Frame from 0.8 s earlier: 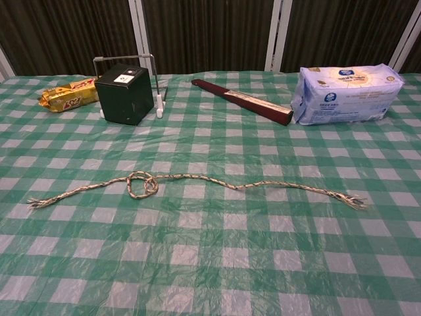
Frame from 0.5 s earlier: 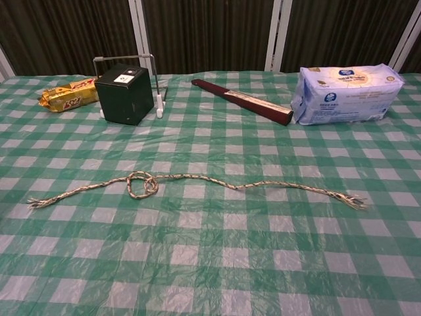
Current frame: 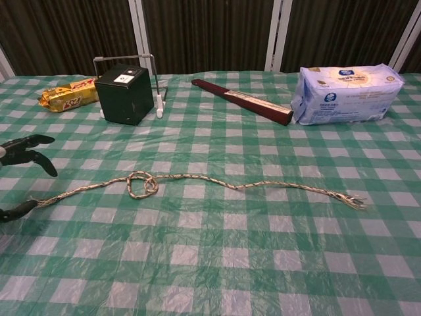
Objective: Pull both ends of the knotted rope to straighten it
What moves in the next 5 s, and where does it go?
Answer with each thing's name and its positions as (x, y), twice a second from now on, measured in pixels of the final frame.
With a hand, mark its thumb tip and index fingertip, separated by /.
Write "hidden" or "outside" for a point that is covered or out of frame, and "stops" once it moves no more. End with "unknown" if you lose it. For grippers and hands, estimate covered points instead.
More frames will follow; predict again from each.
beige braided rope: (193, 182) (193, 182) (193, 182) (193, 182) (192, 182) (182, 184) (170, 186) (170, 186) (170, 186) (169, 187) (172, 184)
left robot hand: (37, 203)/(56, 176) (45, 202)/(58, 183) (52, 203)/(58, 191) (52, 205)/(56, 197) (48, 204)/(50, 198) (30, 196)/(32, 191) (11, 187)/(14, 183) (14, 186)/(17, 182) (17, 185)/(19, 181) (15, 184)/(17, 179) (8, 176)/(11, 172)
right robot hand: outside outside outside outside outside outside (420, 134)/(401, 109) (367, 168)/(355, 151) (330, 194)/(324, 184) (331, 197)/(328, 190) (336, 190)/(334, 184)

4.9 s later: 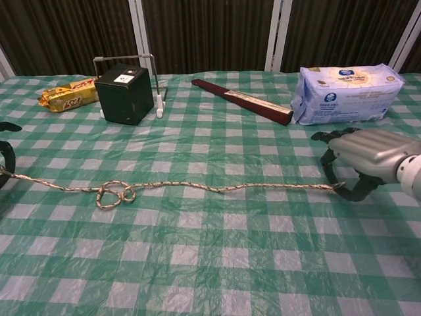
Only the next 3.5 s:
beige braided rope: (168, 186) (201, 174) (214, 172) (214, 179) (214, 184) (213, 185) stops
left robot hand: (8, 176)/(11, 172) outside outside outside (1, 180)/(3, 176) (5, 187)/(7, 180) (0, 193)/(0, 174) outside

